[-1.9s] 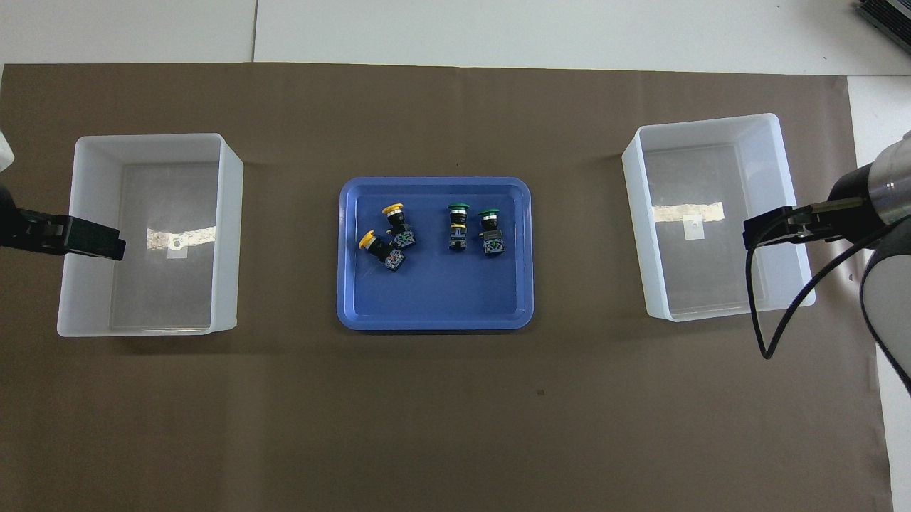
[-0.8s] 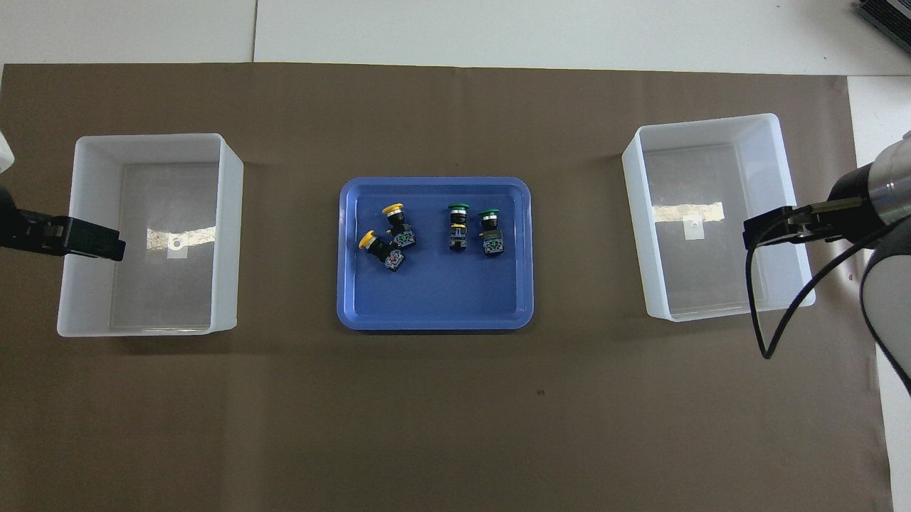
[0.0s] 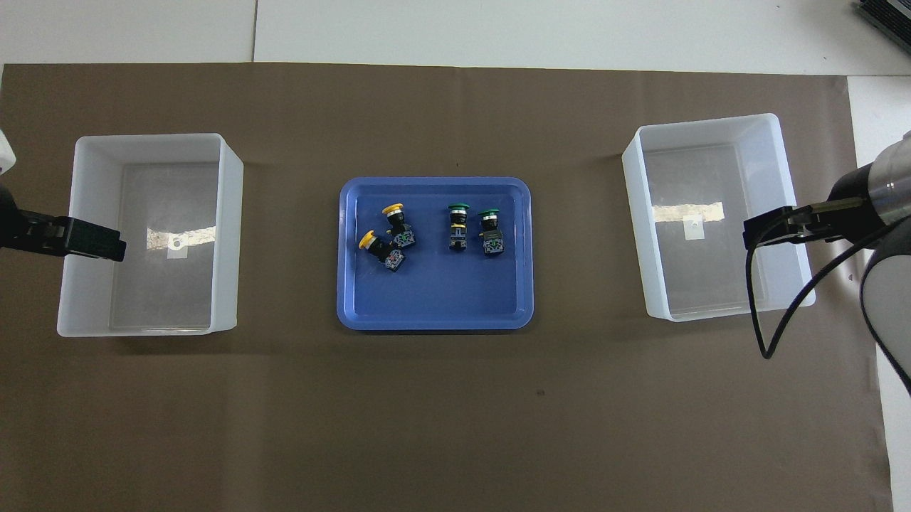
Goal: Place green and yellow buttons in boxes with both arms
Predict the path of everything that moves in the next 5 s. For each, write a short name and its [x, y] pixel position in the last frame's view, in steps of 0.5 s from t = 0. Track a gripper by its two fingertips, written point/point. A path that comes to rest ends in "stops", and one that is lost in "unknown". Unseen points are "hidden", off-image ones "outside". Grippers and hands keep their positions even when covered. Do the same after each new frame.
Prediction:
yellow push button: [399, 225] [399, 225] [399, 225] [399, 225] [399, 225] [399, 225] [397, 224] [390, 222] [329, 214] [211, 205] [141, 232]
robot's left gripper: [115, 250]/[35, 242] [162, 230]/[86, 226] [295, 194]/[233, 202] [393, 197]/[341, 207] [408, 213]/[359, 220] [412, 208]/[364, 214] [413, 215]/[376, 219] [403, 220]/[386, 222] [351, 192]/[331, 197] [217, 185]/[196, 192] [151, 215]/[131, 219]
robot's right gripper: [825, 233]/[750, 240] [825, 233]/[750, 240] [825, 233]/[750, 240] [825, 233]/[750, 240] [825, 233]/[750, 240] [832, 233]/[758, 238] [738, 204]/[669, 207] [639, 190]/[580, 190] [593, 191]/[538, 190] [532, 213]/[481, 214] [523, 225]/[474, 228]

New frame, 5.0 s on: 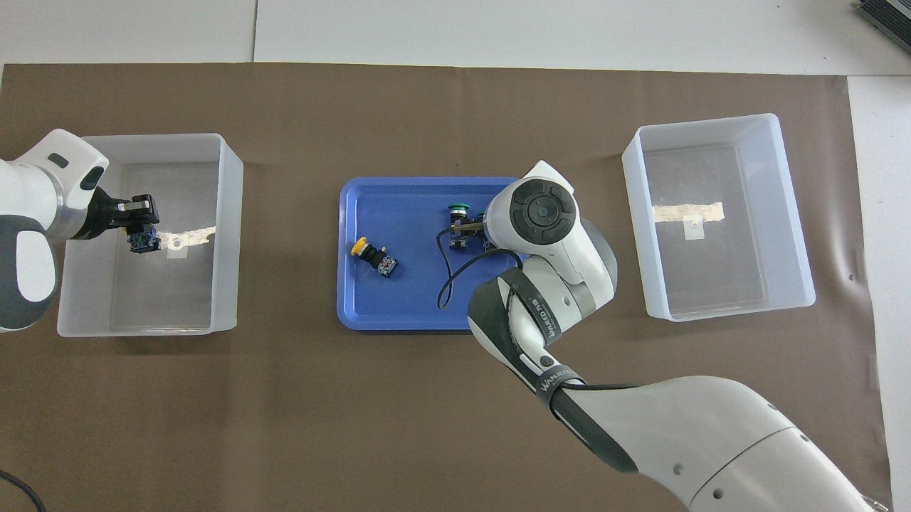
yellow push button: [141, 232] [169, 249] [169, 249] [169, 249] hidden [169, 249] stops
yellow push button: [374, 256] [374, 256] [374, 256] [374, 256] [374, 256] hidden hidden hidden [242, 207] [200, 212] [186, 217]
green push button: hidden hidden hidden [659, 170] [710, 173] [714, 170] [708, 168] [705, 168] hidden hidden [705, 168]
robot's left gripper: [151, 215]/[131, 219] [165, 234]/[137, 238] [162, 210]/[105, 221] [256, 190]/[205, 222] [360, 203]/[326, 248] [394, 227]/[369, 269] [389, 236]/[373, 262] [366, 224]/[353, 243] [238, 190]/[217, 211] [169, 192]/[147, 207] [198, 206]/[177, 217]
robot's right gripper: [523, 225]/[474, 228] [501, 235]/[478, 237] [551, 203]/[527, 203] [678, 174]/[653, 174] [726, 177]/[702, 180] [727, 173]/[705, 177] [721, 170]/[698, 174] [752, 155]/[698, 165] [701, 164]/[643, 173] [591, 194]/[535, 198] [504, 218]/[452, 220]

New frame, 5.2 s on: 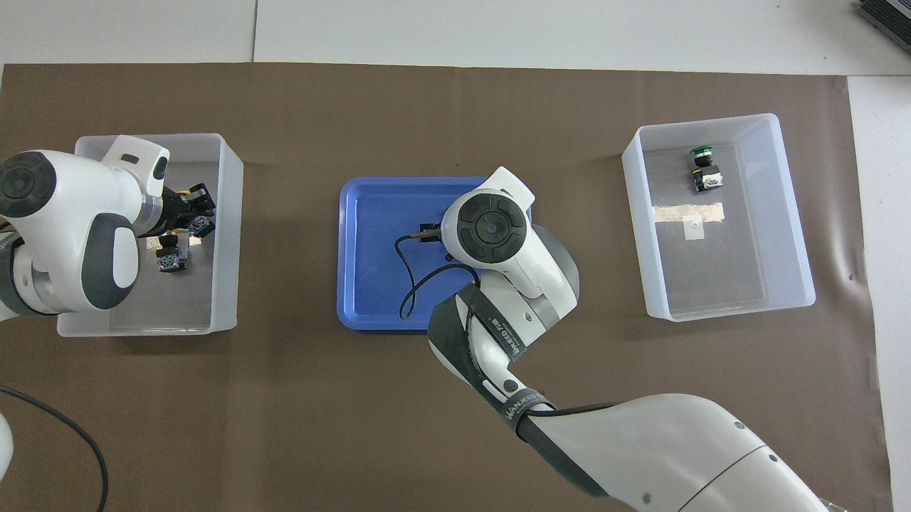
green push button: hidden hidden hidden [568, 173] [654, 160] [688, 164] [682, 165] [682, 167] [684, 170] stops
robot's left gripper: [206, 209]/[185, 220] [202, 198]/[155, 221] [157, 205]/[95, 212] [134, 243]/[68, 226] [129, 251]/[55, 238] [103, 248]/[23, 237] [119, 245]/[39, 235] stops
robot's right gripper: [488, 229]/[439, 231] [472, 229]/[449, 231] [481, 216]/[464, 217] [586, 171]/[566, 170] [673, 161]/[653, 163] [714, 166]/[695, 169] [697, 166]/[679, 169] [700, 168]/[683, 170] [705, 169]/[680, 173] [728, 159]/[688, 165] [760, 172]/[696, 174]

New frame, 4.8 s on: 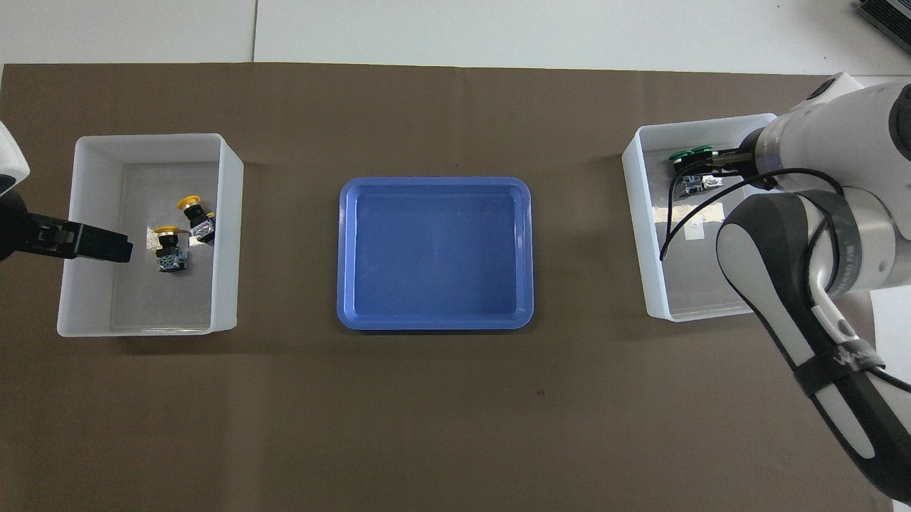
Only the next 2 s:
robot's right gripper: [752, 164]/[692, 167] [797, 195]/[727, 193] [815, 218]/[742, 216] [811, 228]/[738, 223] [810, 229]/[737, 223]

